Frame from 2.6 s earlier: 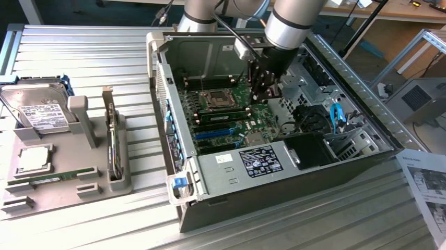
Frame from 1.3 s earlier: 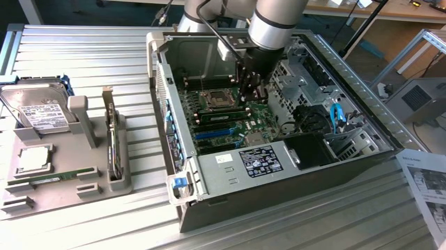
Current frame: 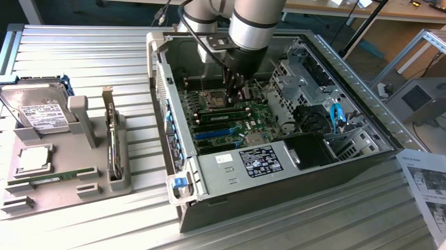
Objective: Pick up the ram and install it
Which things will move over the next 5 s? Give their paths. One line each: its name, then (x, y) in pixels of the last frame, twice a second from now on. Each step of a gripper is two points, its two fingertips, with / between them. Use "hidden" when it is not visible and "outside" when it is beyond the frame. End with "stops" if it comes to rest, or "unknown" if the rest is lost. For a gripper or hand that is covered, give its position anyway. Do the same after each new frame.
gripper: (229, 105)/(229, 105) (223, 106)/(223, 106) stops

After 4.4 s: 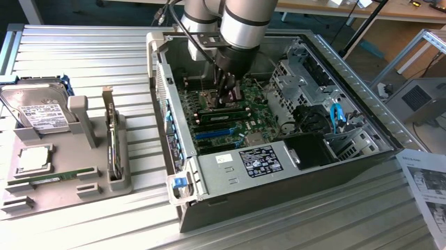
gripper: (220, 106)/(220, 107) (220, 106)/(220, 107) (218, 107)/(218, 107) (214, 108)/(214, 108) stops

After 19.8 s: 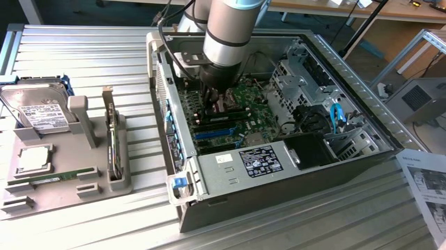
gripper: (207, 117)/(207, 117) (207, 117)/(207, 118) (207, 118)/(207, 118) (207, 118)/(207, 118) (207, 118)/(207, 118) (208, 115)/(208, 116) (208, 112)/(209, 112) (209, 109)/(209, 109) (210, 106)/(210, 106) stops

